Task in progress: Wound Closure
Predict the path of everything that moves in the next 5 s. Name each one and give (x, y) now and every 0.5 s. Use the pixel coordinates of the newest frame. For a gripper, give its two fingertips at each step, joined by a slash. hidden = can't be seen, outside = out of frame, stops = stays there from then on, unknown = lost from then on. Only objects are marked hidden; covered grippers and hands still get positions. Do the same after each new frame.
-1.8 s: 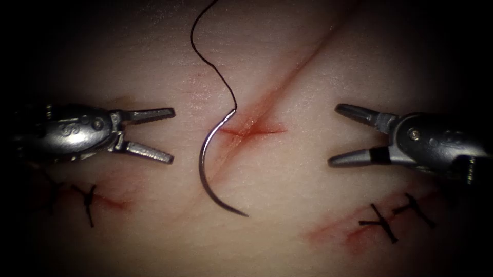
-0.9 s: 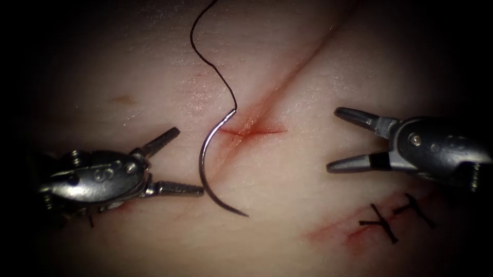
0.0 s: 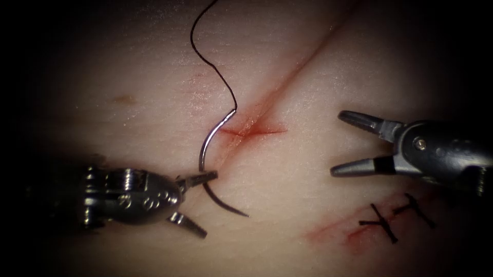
curved suture needle: (215, 163) (216, 165) (219, 149) (223, 133) (229, 125) (238, 130) (246, 132) (244, 137) (253, 138) (258, 126) (261, 111)
black suture thread: (210, 54) (210, 55) (212, 41) (214, 28) (222, 21) (237, 23) (248, 24) (249, 27) (259, 26) (256, 29) (251, 33)
left gripper: (217, 175)/(206, 235) (244, 181)/(231, 231) (249, 175)/(238, 212) (253, 170)/(245, 194) (257, 173)/(250, 189) (260, 188)/(252, 205) (267, 193)/(259, 210) (263, 199)/(255, 215) (275, 151)/(247, 228) (273, 143)/(249, 213) (267, 150)/(254, 191)
right gripper: (339, 115)/(331, 172) (339, 118)/(330, 175) (331, 111)/(325, 166) (324, 104)/(320, 157) (305, 95)/(305, 144) (270, 83)/(274, 125) (241, 90)/(244, 126) (220, 100)/(221, 118) (227, 101)/(226, 112) (234, 87)/(233, 99) (240, 69)/(238, 84)

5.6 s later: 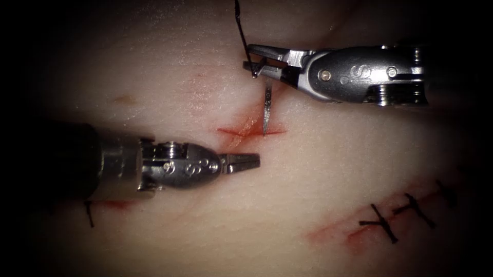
curved suture needle: (264, 94) (255, 93) (248, 96) (244, 103) (241, 117) (243, 126) (256, 115) (250, 137) (253, 145) (262, 122) (266, 99)
black suture thread: (243, 37) (228, 46) (217, 54) (212, 62) (206, 73) (213, 77) (243, 58) (232, 74) (240, 77) (248, 68) (263, 52)
left gripper: (260, 157)/(260, 164) (257, 166)/(257, 172) (255, 173)/(255, 179) (251, 176)/(252, 183) (245, 175)/(245, 182) (244, 168)/(244, 175) (256, 156)/(256, 163) (241, 154)/(241, 161) (245, 158)/(245, 165) (253, 161)/(253, 167) (251, 160)/(251, 167)
right gripper: (247, 48)/(243, 65) (237, 52)/(234, 68) (229, 59)/(227, 74) (226, 69)/(225, 83) (226, 86)/(225, 99) (231, 98)/(229, 110) (247, 83)/(243, 96) (239, 113)/(235, 125) (243, 121)/(240, 134) (250, 98)/(247, 111) (257, 70)/(252, 84)

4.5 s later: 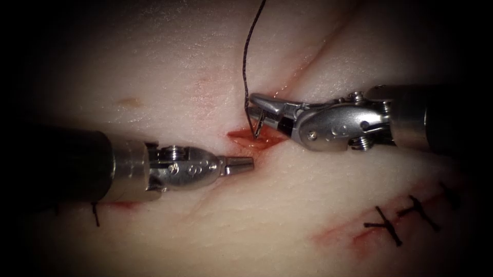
curved suture needle: (262, 122) (266, 99) (265, 94) (266, 91) (264, 96) (260, 104) (253, 130) (251, 138) (252, 134) (254, 135) (252, 128)
black suture thread: (248, 68) (263, 52) (267, 41) (275, 29) (277, 24) (273, 25) (265, 35) (256, 40) (255, 38) (256, 40) (250, 38)
left gripper: (253, 161)/(253, 167) (251, 160)/(251, 167) (249, 163)/(249, 169) (248, 164)/(249, 171) (247, 166)/(248, 173) (246, 168)/(247, 174) (246, 167)/(246, 174) (240, 162)/(240, 168) (246, 148)/(246, 169) (255, 151)/(253, 177) (259, 153)/(257, 172)
right gripper: (250, 98)/(247, 111) (257, 70)/(252, 84) (258, 62)/(253, 76) (261, 53)/(256, 65) (258, 58)/(254, 67) (251, 71)/(249, 80) (241, 100)/(239, 109) (246, 102)/(242, 122) (281, 77)/(282, 93) stops

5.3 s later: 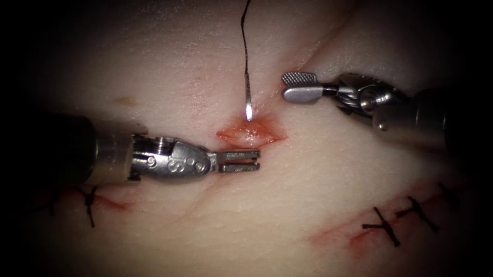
curved suture needle: (250, 122) (246, 165) (246, 182) (248, 161) (251, 131) (257, 131) (263, 136) (274, 139) (277, 135) (276, 141) (277, 141)
black suture thread: (245, 36) (263, 51) (262, 61) (258, 68) (256, 74) (257, 76) (258, 77) (260, 77) (263, 73) stops
left gripper: (260, 155)/(259, 166) (246, 184)/(246, 198) (241, 207)/(237, 223) (248, 195)/(246, 212) (258, 174)/(259, 190) (265, 177)/(266, 194) (268, 179)/(269, 201) (262, 164)/(265, 211) (233, 159)/(230, 199) (248, 142)/(247, 149) (253, 135)/(251, 140)
right gripper: (282, 78)/(282, 95) (289, 87)/(288, 102) (292, 110)/(291, 137) (284, 112)/(282, 139) (274, 110)/(270, 130) (260, 115)/(253, 133) (251, 120)/(244, 134) (256, 119)/(253, 126) (258, 102)/(256, 112) stops

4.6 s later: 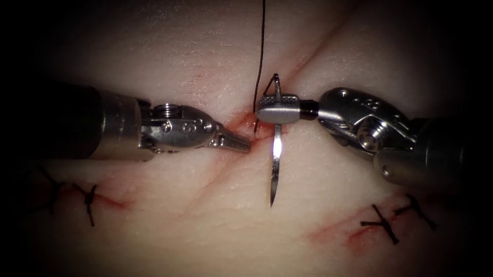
curved suture needle: (277, 141) (277, 141) (276, 123) (261, 112) (252, 107) (243, 118) (248, 118) (246, 120) (244, 120) (246, 120) (248, 120)
black suture thread: (262, 73) (262, 68) (259, 68) (256, 72) (255, 74) (251, 79) (253, 79) (254, 79) (254, 79) stops
left gripper: (250, 143)/(249, 150) (253, 132)/(251, 138) (250, 136)/(246, 141) (244, 142)/(238, 150) (238, 143)/(231, 156) (232, 145)/(228, 159) (236, 167)/(234, 177) (235, 180)/(234, 188) (234, 185)/(233, 192) stops
right gripper: (259, 102)/(257, 115) (260, 99)/(257, 112) (263, 79)/(260, 95) (250, 70)/(247, 86) (241, 66)/(237, 82) (233, 81)/(228, 96) (237, 81)/(233, 97) (235, 83)/(231, 99) (233, 83)/(229, 97) (237, 80)/(233, 93) (240, 79)/(237, 92)

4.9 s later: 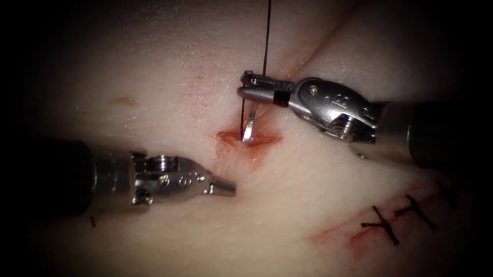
curved suture needle: (249, 120) (245, 122) (242, 123) (240, 131) (241, 142) (239, 154) (236, 165) (231, 185) (246, 137) (248, 131) (246, 127)
black suture thread: (258, 78) (257, 79) (256, 80) (254, 84) (257, 92) (257, 97) (256, 101) (254, 94) (257, 85) stops
left gripper: (236, 186)/(235, 194) (233, 188)/(232, 195) (230, 190)/(230, 197) (231, 193)/(230, 200) (232, 203)/(232, 208) (233, 207)/(232, 213) (233, 211)/(232, 216) (233, 198)/(231, 204) (230, 177)/(230, 189) (240, 162)/(239, 184) (249, 160)/(248, 179)
right gripper: (242, 78)/(238, 92) (235, 81)/(232, 93) (228, 84)/(226, 95) (225, 94)/(223, 105) (225, 108)/(223, 119) (222, 121)/(220, 132) (219, 133)/(216, 143) (209, 154)/(206, 175) (252, 98)/(249, 118) (276, 103)/(276, 123) (278, 107)/(279, 128)

